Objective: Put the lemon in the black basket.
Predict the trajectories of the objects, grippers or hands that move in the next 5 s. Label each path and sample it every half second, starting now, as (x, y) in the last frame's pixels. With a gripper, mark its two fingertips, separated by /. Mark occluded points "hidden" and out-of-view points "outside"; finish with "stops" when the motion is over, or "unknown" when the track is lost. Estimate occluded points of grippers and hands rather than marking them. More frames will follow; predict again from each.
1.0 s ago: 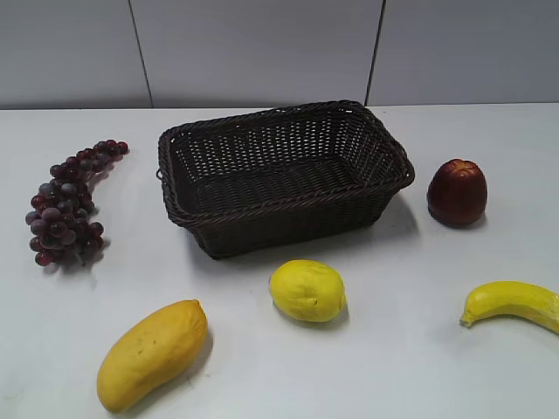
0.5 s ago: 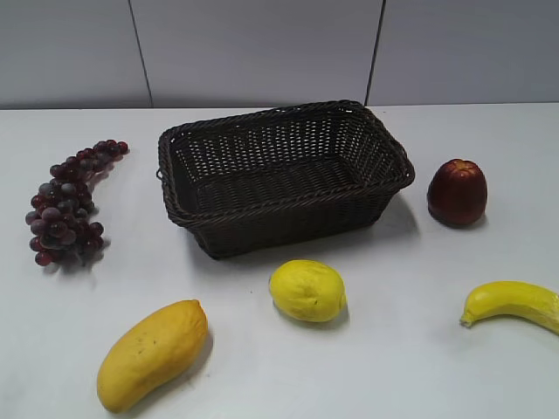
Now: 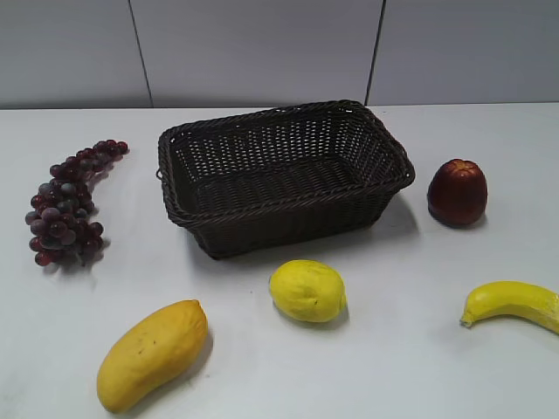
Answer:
yellow lemon: (307, 291) (307, 291) (307, 291) (307, 291) (307, 291) (307, 291) (302, 223) (298, 147) (292, 122) (232, 173) (214, 188)
robot's right gripper: outside outside (473, 243)/(523, 208) (333, 252)/(361, 202) (297, 293)/(315, 243) (298, 313)/(314, 266) (302, 321)/(316, 277) (292, 197)/(316, 151) (274, 141)/(309, 118) (264, 149)/(302, 128) (386, 68)/(444, 40)

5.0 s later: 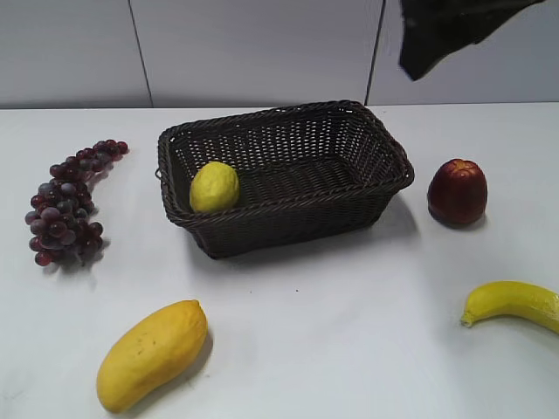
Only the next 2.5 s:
robot's right gripper: (373, 77)/(428, 50) outside outside outside outside outside

